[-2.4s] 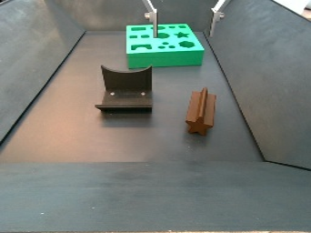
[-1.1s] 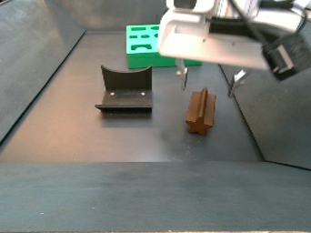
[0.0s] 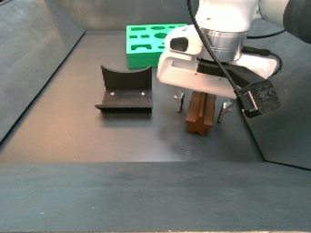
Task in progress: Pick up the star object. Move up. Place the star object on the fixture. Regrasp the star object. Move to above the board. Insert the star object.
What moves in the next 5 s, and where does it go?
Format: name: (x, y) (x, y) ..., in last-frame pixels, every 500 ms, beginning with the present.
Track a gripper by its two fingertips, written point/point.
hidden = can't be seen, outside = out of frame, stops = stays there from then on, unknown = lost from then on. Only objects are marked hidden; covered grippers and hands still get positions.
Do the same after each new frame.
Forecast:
brown star peg: (201, 111) (202, 109) (201, 107) (203, 96) (206, 81) (211, 55) (212, 36) (197, 32) (170, 34) (153, 33) (138, 27)
gripper: (181, 110)/(216, 119) (193, 111)/(208, 114) (192, 108)/(207, 112) (192, 100)/(208, 104) (194, 85)/(211, 89) (197, 63)/(216, 67) (203, 36)/(223, 40) (180, 39)/(199, 41) (158, 41)/(176, 43) (142, 37)/(160, 39) (125, 23)/(144, 25)

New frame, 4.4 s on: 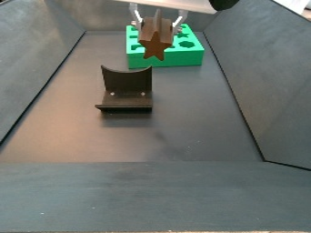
brown star peg: (156, 35) (141, 29) (126, 23) (125, 31) (126, 60) (125, 77) (124, 80) stops
gripper: (145, 41)/(163, 44) (128, 24)/(147, 26) (115, 22)/(134, 23) (116, 26)/(135, 27) (118, 58)/(134, 57) (117, 77)/(132, 77) (111, 77)/(139, 78) (104, 60)/(140, 60) (99, 34)/(139, 35) (102, 5)/(142, 4) (101, 8)/(141, 6)

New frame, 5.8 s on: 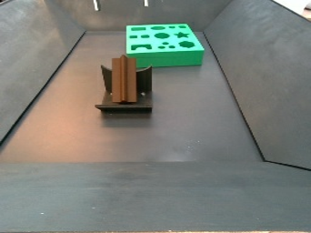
brown star peg: (124, 80) (124, 80) (124, 80) (124, 80) (124, 80) (124, 80) (127, 81) (129, 61) (132, 35) (136, 11) hidden
gripper: (101, 10)/(143, 7) (102, 8)/(145, 7) (101, 6)/(145, 4) (102, 12)/(146, 9) (109, 45)/(148, 42) (111, 69)/(147, 66) (120, 79)/(136, 77) (122, 61)/(139, 59) (124, 35)/(142, 32) (124, 0)/outside outside

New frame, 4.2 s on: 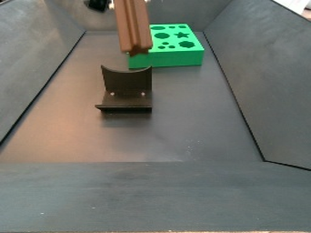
brown star peg: (133, 23) (138, 2) hidden hidden hidden hidden hidden hidden (185, 1) (185, 3) (184, 8)
gripper: (124, 22)/(144, 19) outside outside outside outside outside outside outside outside outside (178, 1)/(189, 1)

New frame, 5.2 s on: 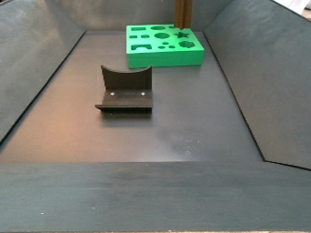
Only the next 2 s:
brown star peg: (183, 11) (183, 17) (183, 19) (183, 22) (183, 25)
gripper: (177, 5)/(189, 5) (177, 9)/(189, 10) (177, 13)/(188, 13) (178, 15)/(189, 16) (179, 21)/(189, 22)

